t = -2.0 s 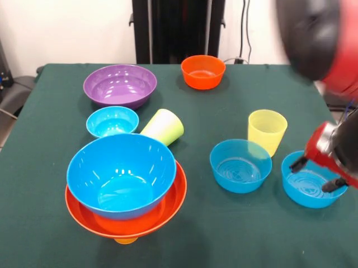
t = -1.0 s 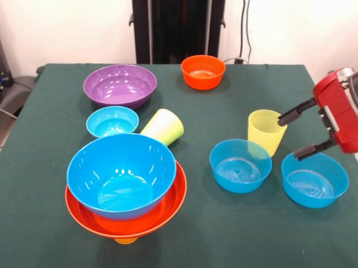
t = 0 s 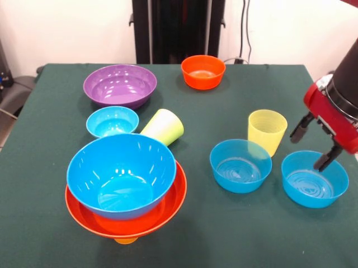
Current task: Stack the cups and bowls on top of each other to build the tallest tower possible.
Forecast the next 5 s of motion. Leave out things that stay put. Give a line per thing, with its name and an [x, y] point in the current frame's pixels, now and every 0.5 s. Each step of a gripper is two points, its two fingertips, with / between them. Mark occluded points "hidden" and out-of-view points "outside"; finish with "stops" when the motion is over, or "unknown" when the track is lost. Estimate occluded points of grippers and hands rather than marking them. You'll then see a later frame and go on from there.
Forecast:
translucent blue bowl: [241, 166] [241, 166] [241, 166] [241, 166] [241, 166] [241, 166] [241, 166] [241, 166] [241, 166] [243, 166] [249, 166]
translucent blue bowl: [314, 179] [314, 179] [314, 179] [314, 179] [314, 179] [314, 179] [314, 179] [314, 179] [314, 179] [313, 177] [310, 173]
gripper: [315, 166]/[298, 145] [313, 161]/[290, 144] [288, 167]/[267, 153] [280, 170]/[260, 157] [289, 174]/[268, 161] [310, 174]/[288, 163] [323, 174]/[299, 164] [310, 176]/[286, 165] [295, 177]/[273, 166] [289, 187]/[268, 177] [298, 206]/[276, 197]

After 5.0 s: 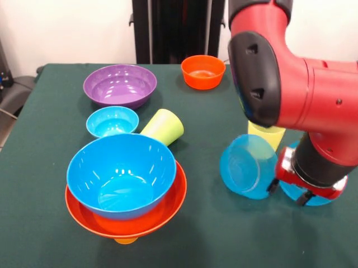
translucent blue bowl: [249, 166] [229, 182] [204, 190] stops
translucent blue bowl: [310, 173] [308, 158] hidden hidden [312, 154] stops
gripper: [296, 203]/[275, 194] [305, 213]/[283, 205] [309, 208]/[287, 201] [319, 194]/[297, 188] [330, 186]/[306, 180] [335, 160]/[310, 152] [326, 141]/[303, 129] [312, 129]/[293, 113] [295, 126]/[279, 108] [290, 125]/[275, 107] [284, 148]/[267, 131]

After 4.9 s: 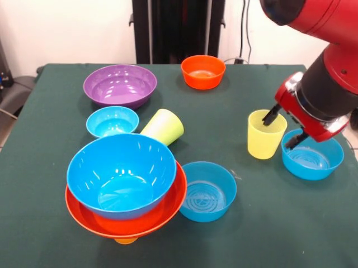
gripper: [287, 145]/[270, 128] [263, 145]/[248, 126] [242, 134]/[229, 114] [236, 128]/[224, 109] [245, 121]/[231, 101] [267, 118]/[248, 100] [281, 125]/[254, 115] [279, 139]/[249, 137] [270, 137]/[238, 136] [280, 102]/[245, 103] [297, 67]/[257, 71]

